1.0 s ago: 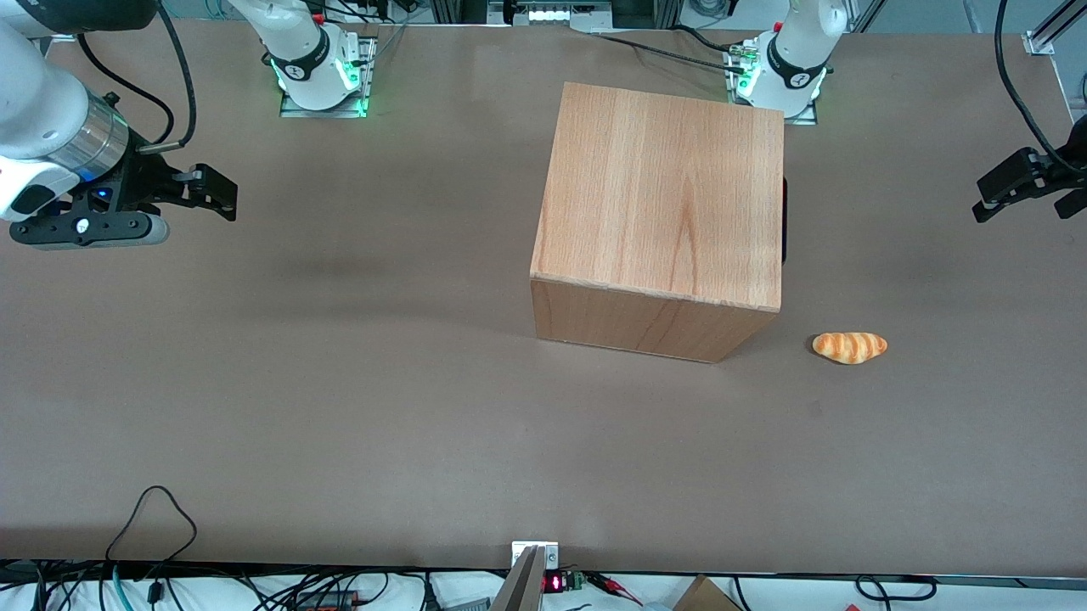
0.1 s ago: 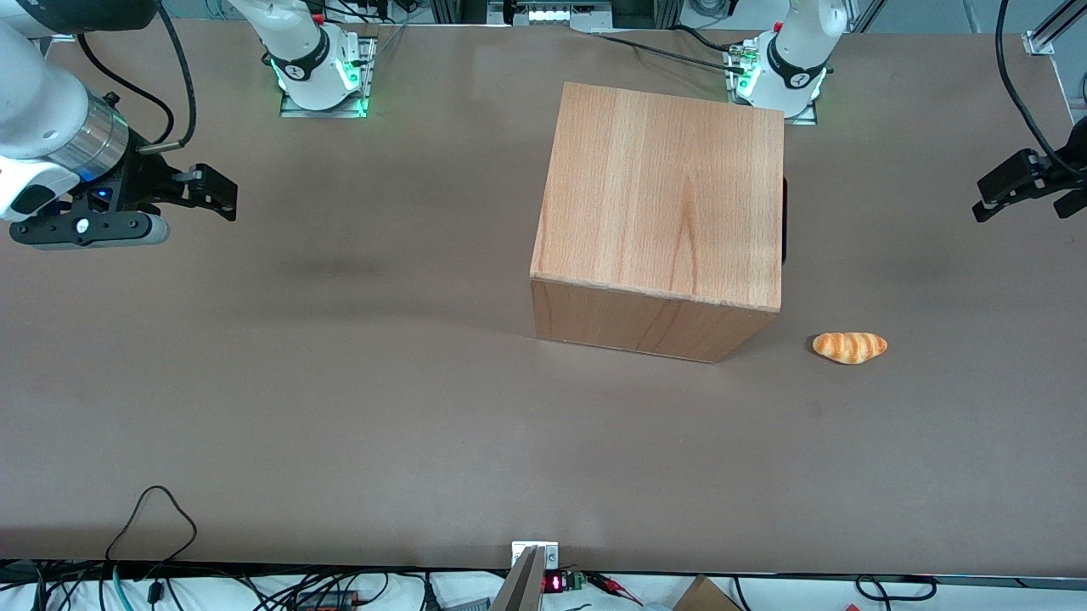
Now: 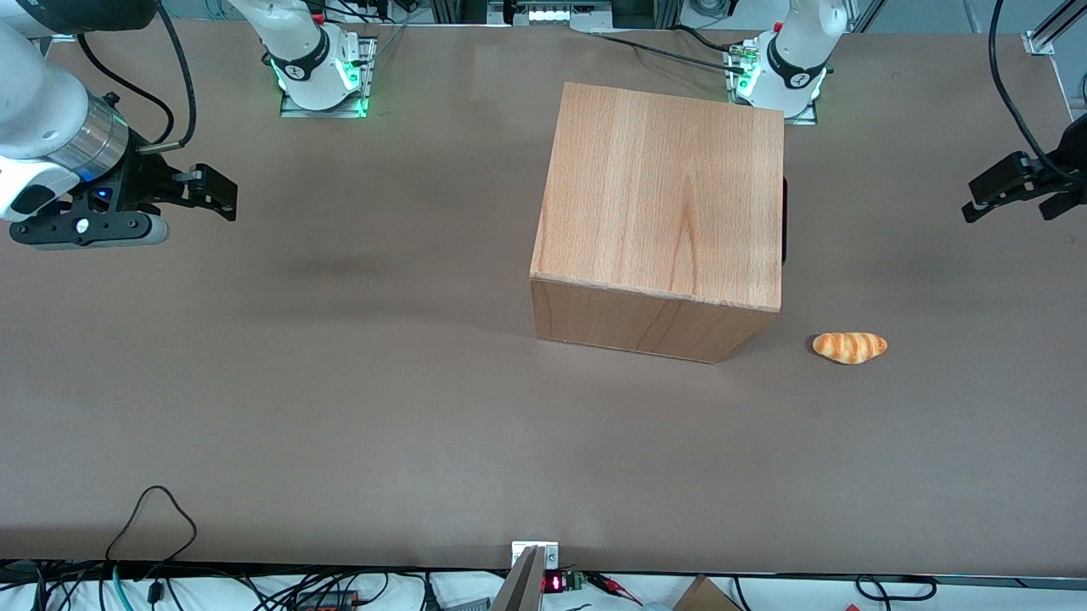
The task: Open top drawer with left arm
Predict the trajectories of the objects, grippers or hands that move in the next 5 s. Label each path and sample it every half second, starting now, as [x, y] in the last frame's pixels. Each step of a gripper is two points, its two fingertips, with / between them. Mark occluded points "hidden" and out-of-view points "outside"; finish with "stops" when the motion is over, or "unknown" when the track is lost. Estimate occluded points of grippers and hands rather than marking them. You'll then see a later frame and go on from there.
wooden top drawer: [695, 227] [695, 227] [695, 227] [695, 227] [695, 227] [695, 227] [717, 230] [757, 233] [798, 237] [835, 241] [856, 243]
right gripper: [966, 216]/[973, 194] [898, 228]/[908, 210] [830, 244]/[838, 229] [793, 246]/[799, 232] [781, 243]/[786, 229] [781, 239]/[785, 228] [800, 243]/[805, 233] [841, 246]/[845, 238] [887, 246]/[890, 239] [929, 246]/[932, 241] [969, 247]/[972, 243]

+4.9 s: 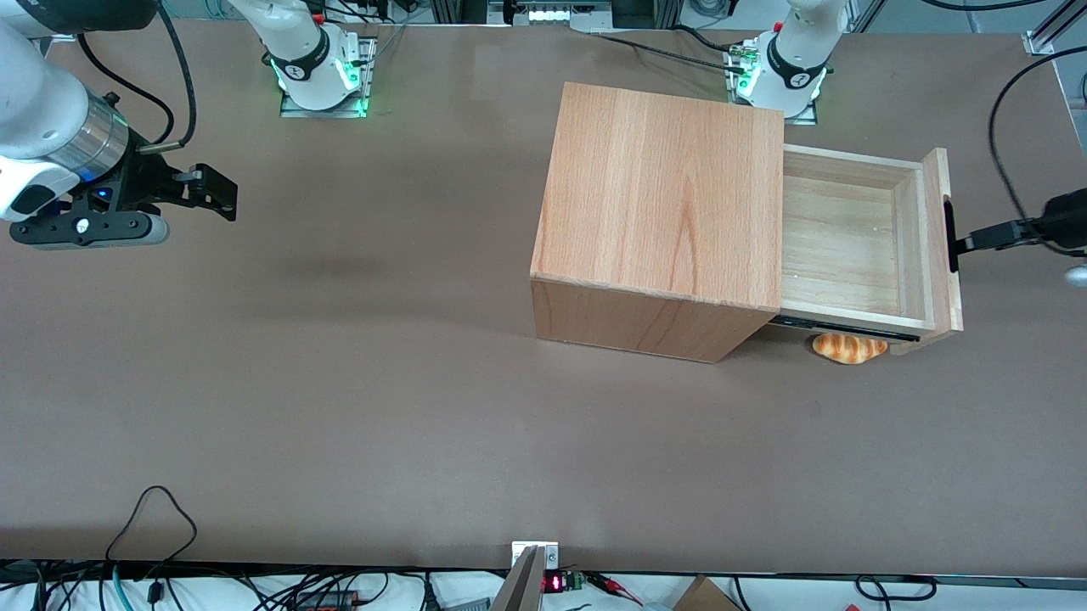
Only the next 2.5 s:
right gripper: [953, 248]/[956, 244] [1015, 244]/[1018, 239] [1025, 246]/[1039, 226] [975, 247]/[985, 226] [960, 235]/[968, 213] [963, 227]/[970, 204]

